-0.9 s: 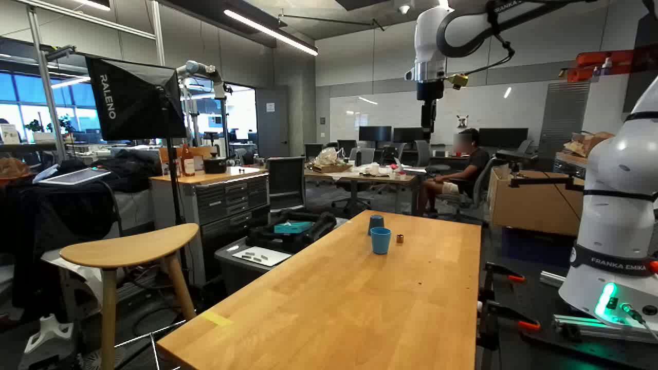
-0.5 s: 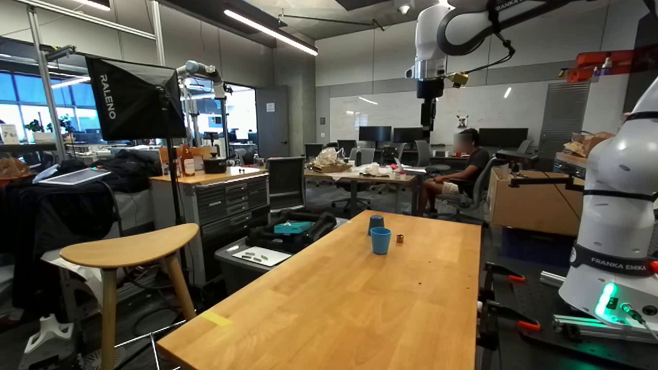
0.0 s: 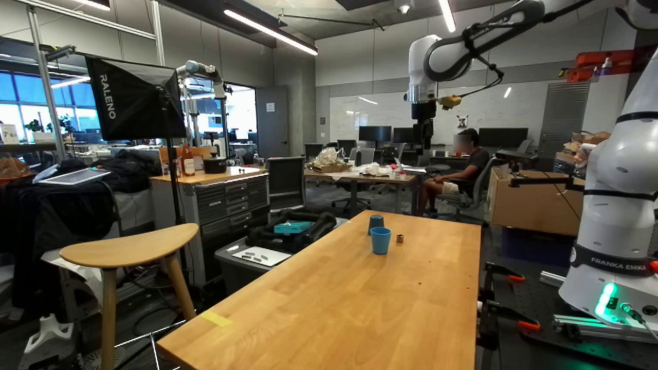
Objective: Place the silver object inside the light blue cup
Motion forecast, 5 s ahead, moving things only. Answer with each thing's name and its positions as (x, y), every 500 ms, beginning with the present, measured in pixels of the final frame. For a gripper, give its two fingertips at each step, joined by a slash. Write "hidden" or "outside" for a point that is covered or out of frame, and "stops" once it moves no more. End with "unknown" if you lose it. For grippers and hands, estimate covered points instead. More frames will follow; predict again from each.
gripper: (427, 148)/(420, 154) (417, 189)/(407, 194) (408, 217)/(396, 224) (407, 223)/(394, 229) (408, 229)/(394, 236) (410, 231)/(395, 238) (407, 239)/(398, 243) (400, 241)/(400, 242) (401, 237)/(395, 239) (404, 231)/(391, 236) (401, 237)/(396, 239)

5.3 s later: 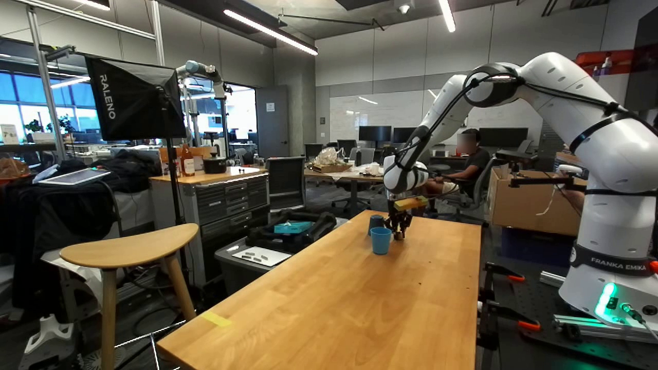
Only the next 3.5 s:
small silver object: (398, 235) (390, 224) (382, 223) (378, 225) hidden hidden hidden hidden
gripper: (403, 237)/(397, 239) (395, 227)/(390, 229) (388, 224)/(382, 226) (381, 227)/(376, 229) (384, 233)/(379, 235) (387, 237)/(381, 239) (379, 232)/(379, 232) (378, 212)/(372, 214)

